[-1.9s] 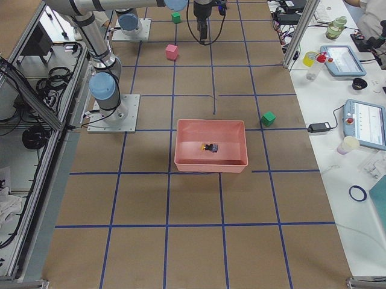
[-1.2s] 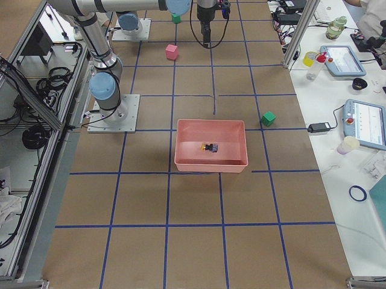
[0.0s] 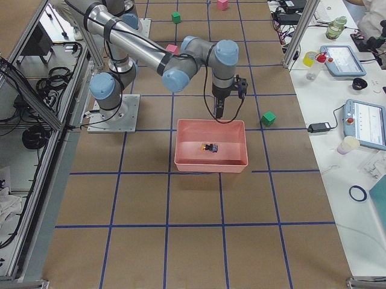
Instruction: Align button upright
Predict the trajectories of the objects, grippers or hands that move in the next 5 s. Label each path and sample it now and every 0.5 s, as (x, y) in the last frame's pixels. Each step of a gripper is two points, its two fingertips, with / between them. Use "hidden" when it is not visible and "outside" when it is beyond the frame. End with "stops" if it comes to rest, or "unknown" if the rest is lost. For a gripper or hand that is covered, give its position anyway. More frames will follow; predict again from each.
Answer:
robot's right gripper: (219, 104)/(218, 119) (213, 123)/(210, 138) (212, 126)/(209, 141) (211, 126)/(209, 141) (212, 127)/(209, 142) (212, 128)/(209, 143) (212, 132)/(210, 147) (212, 135)/(209, 149) (212, 136)/(209, 150) stops

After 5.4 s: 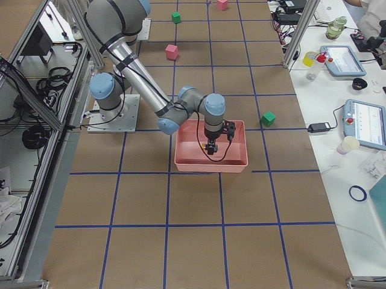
black push button with yellow cap: (210, 148) (210, 148) (210, 148) (210, 148) (210, 148) (210, 148) (210, 148) (216, 135) (220, 118) (218, 90) (215, 62)
robot's right gripper: (212, 139)/(210, 154) (212, 139)/(212, 154) (212, 139)/(212, 154) (213, 140)/(213, 155) (213, 141)/(213, 155) (212, 143)/(212, 154) (213, 146)/(213, 153) (217, 139)/(218, 146) (226, 114)/(227, 121) (226, 77)/(227, 83) (219, 57)/(219, 62)

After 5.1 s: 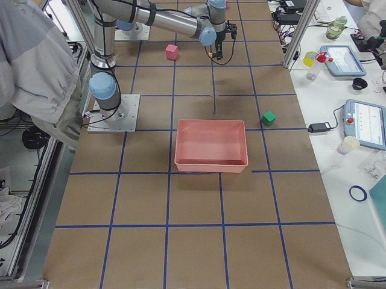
robot's left gripper: outside outside outside outside outside outside outside outside outside outside/(200, 5) (207, 8)/(206, 14)
robot's right gripper: (219, 56)/(219, 60) (215, 56)/(216, 61) (214, 58)/(215, 63) (214, 54)/(215, 61) (218, 40)/(221, 50) (214, 30)/(215, 42) stops

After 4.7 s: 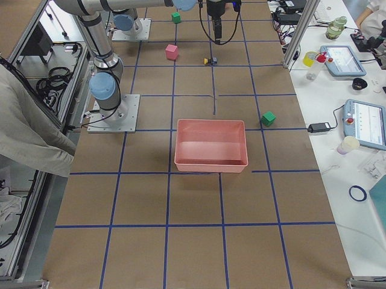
black push button with yellow cap: (210, 61) (210, 61) (210, 61) (210, 61) (210, 61) (210, 61) (211, 60) (213, 60) (209, 58) (205, 56) (203, 56)
robot's left gripper: (203, 3)/(203, 9) (208, 11)/(208, 17) (205, 26)/(206, 33) (201, 37)/(203, 44) (205, 46)/(206, 54) (208, 54)/(208, 63) (210, 57)/(210, 64) (213, 59)/(213, 61) (210, 58)/(211, 60) (206, 55)/(209, 56) (205, 53)/(209, 53)

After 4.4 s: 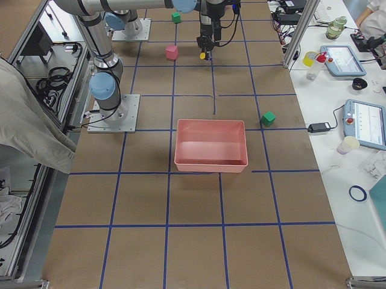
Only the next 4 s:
robot's left gripper: (205, 56)/(209, 57) (205, 53)/(210, 53) (201, 54)/(206, 54) (200, 56)/(205, 57) (199, 58)/(204, 58) (197, 54)/(209, 56) (206, 39)/(219, 41) (212, 9)/(221, 14) outside

